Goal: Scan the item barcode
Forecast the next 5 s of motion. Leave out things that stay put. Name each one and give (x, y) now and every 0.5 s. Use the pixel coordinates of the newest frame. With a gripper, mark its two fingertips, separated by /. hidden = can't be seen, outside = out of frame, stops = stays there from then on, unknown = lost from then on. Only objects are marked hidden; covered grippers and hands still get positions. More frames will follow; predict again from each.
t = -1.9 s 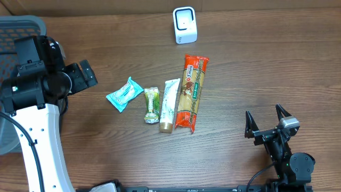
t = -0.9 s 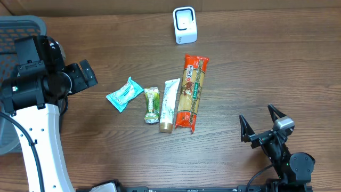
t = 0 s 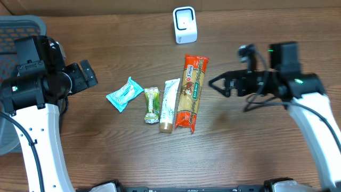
orange spaghetti packet: (192, 93) (192, 93) (192, 93) (192, 93) (197, 92) (203, 89) (203, 88) (205, 88) (207, 87) stops
robot's right gripper: (208, 85)/(224, 81) (195, 89)/(213, 88) (187, 95)/(207, 92) (182, 106)/(200, 97) (202, 106)/(223, 101) (191, 91)/(211, 84) (192, 98)/(206, 88) (195, 97)/(207, 88) (199, 95)/(211, 88) (199, 94)/(211, 87) (203, 92)/(208, 89)

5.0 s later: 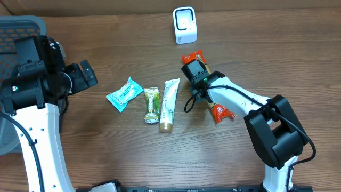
orange spaghetti packet: (208, 86) (204, 92) (207, 95) (215, 95) (219, 97) (224, 98) (225, 98) (235, 88) (242, 78) (244, 74) (242, 77)
robot's right gripper: (203, 92)/(208, 89) (203, 93)/(208, 91) (202, 94)/(202, 94) (214, 96)/(215, 96) (232, 92)/(240, 94) (228, 85)/(235, 86) (203, 121)/(211, 120) (234, 107)/(243, 110) (250, 67)/(260, 73) (230, 55)/(242, 61) (215, 65)/(227, 69)

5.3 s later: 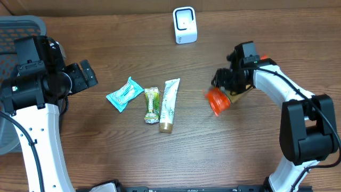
orange spaghetti packet: (239, 84) (242, 95) (241, 95) (238, 93) (234, 97) (230, 101) (225, 105) (226, 105) (226, 105) (227, 105) (228, 98)
robot's right gripper: (212, 86)/(225, 90) (229, 89)/(245, 96) (246, 94)/(256, 103) (237, 94)/(245, 100) (236, 99)/(239, 101) (232, 106)/(234, 106) (207, 102)/(224, 100) (223, 95)/(244, 99) (220, 110)/(233, 111) (224, 111)/(226, 111) (224, 102)/(226, 102)

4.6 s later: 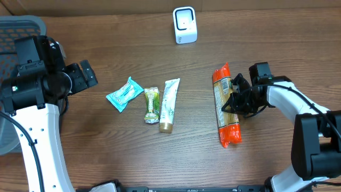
orange spaghetti packet: (227, 105) (225, 94) (216, 77) (216, 68) (212, 44) (211, 21) (210, 16) (208, 16) (227, 23) (258, 35) (284, 60)
robot's right gripper: (224, 110)/(226, 110) (222, 97)/(224, 98) (212, 82)/(213, 82) (214, 80)/(215, 79) (212, 39)/(215, 38) (210, 19)/(213, 18) (212, 16)/(213, 14) (213, 19)/(214, 17) (203, 25)/(205, 23) (231, 26)/(235, 25) (283, 66)/(284, 69)

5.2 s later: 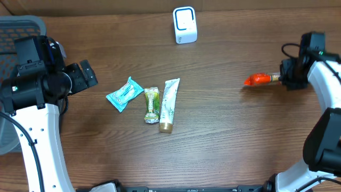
orange spaghetti packet: (290, 77) (293, 86) stops
white tube with gold cap: (169, 106) (169, 106) (169, 106) (169, 106) (169, 106) (169, 106) (181, 103) (198, 99) (203, 98) (208, 99) (209, 98)
robot's right gripper: (283, 78)/(283, 80) (282, 73)/(289, 97) (255, 68)/(272, 84) (189, 72)/(210, 78) (166, 91)/(189, 94) (162, 95)/(182, 99) (170, 98)/(178, 100) (202, 94)/(203, 94) (207, 86)/(208, 87) (209, 90)/(221, 95) (212, 94)/(229, 94)

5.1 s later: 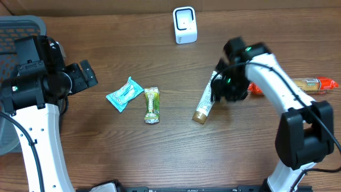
white tube with gold cap: (209, 98) (207, 98) (204, 96) (202, 90) (202, 90) (203, 97) (197, 107) (194, 110) stops
robot's right gripper: (212, 103)/(226, 102) (213, 119)/(217, 119) (197, 105)/(200, 103) (197, 86)/(203, 84) (207, 71)/(213, 69) (209, 86)/(215, 84) (205, 105)/(213, 105) (204, 107)/(213, 107) (197, 106)/(212, 99) (192, 118)/(206, 107) (193, 114)/(200, 110)

